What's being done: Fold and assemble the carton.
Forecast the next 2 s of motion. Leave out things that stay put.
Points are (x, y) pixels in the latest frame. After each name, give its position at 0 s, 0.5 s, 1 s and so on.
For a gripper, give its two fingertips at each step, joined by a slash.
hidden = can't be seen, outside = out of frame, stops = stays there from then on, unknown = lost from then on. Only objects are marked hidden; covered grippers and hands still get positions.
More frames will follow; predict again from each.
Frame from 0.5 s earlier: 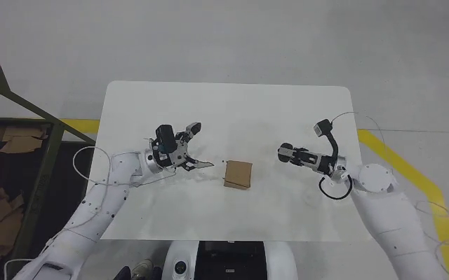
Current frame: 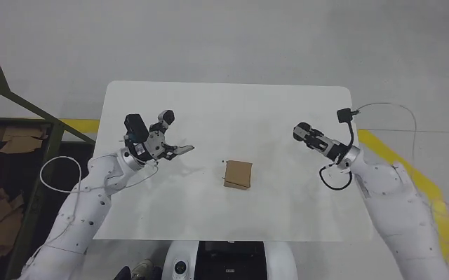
robot's left gripper: (172, 111)/(194, 149) (151, 100)/(178, 131) (147, 95)/(174, 124) stops
robot's right gripper: (293, 128)/(293, 128) (313, 104)/(313, 104) (307, 105)/(326, 101) (305, 108)/(333, 102) (305, 108)/(333, 102)

